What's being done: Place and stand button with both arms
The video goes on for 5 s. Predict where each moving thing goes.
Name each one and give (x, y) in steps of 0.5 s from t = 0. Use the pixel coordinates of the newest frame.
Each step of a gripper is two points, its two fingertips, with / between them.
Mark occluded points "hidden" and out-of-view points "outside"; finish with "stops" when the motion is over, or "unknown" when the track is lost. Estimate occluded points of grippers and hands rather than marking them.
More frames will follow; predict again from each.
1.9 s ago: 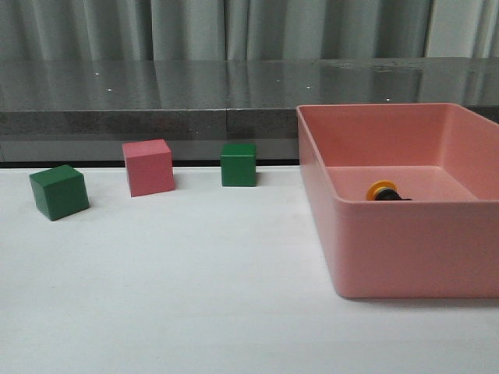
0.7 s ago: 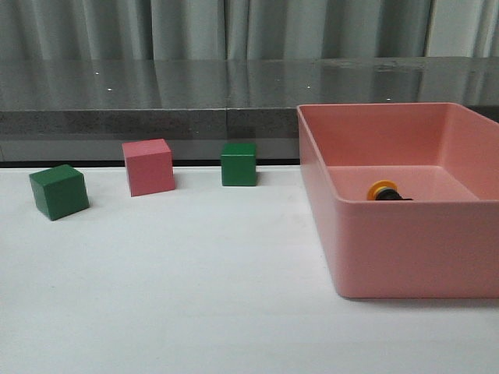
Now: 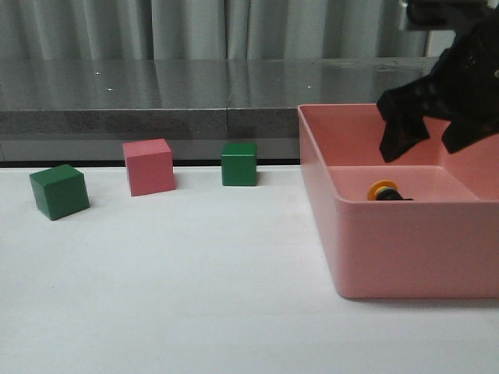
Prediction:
yellow-capped push button: (400, 200) (400, 200) (358, 115) (181, 175) (169, 222) (164, 242) stops
robot's right gripper: (396, 151)/(446, 146) (395, 215)/(436, 210) (354, 123)/(380, 118) (190, 178)/(201, 156) (168, 241)/(177, 214) (183, 168)/(198, 148) outside outside stops

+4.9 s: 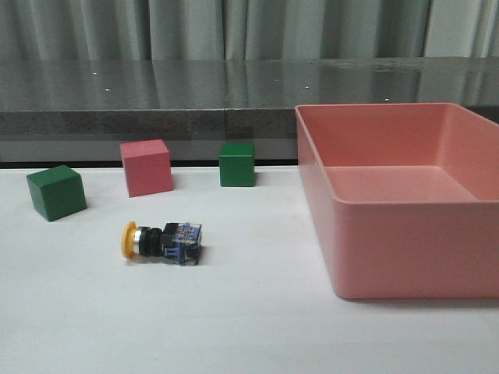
yellow-capped push button: (164, 242) (164, 242) (164, 242) (164, 242) (164, 242) (164, 242) (149, 230) (111, 203) (74, 175) (83, 193) (93, 212)
robot's left gripper: outside outside (53, 101)/(96, 117) (129, 141)/(138, 158) (144, 166)/(151, 186) (157, 220)/(151, 255) (157, 245)/(154, 261) (114, 120)/(107, 141) (55, 149)/(36, 169) (89, 199)/(71, 219) (110, 195)/(77, 238)

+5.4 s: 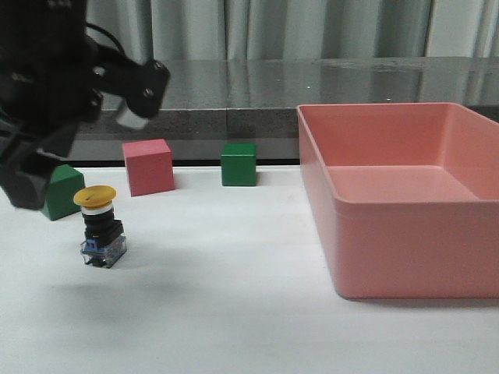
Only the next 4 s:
robot's left gripper: (48, 157)/(22, 199) outside outside stops

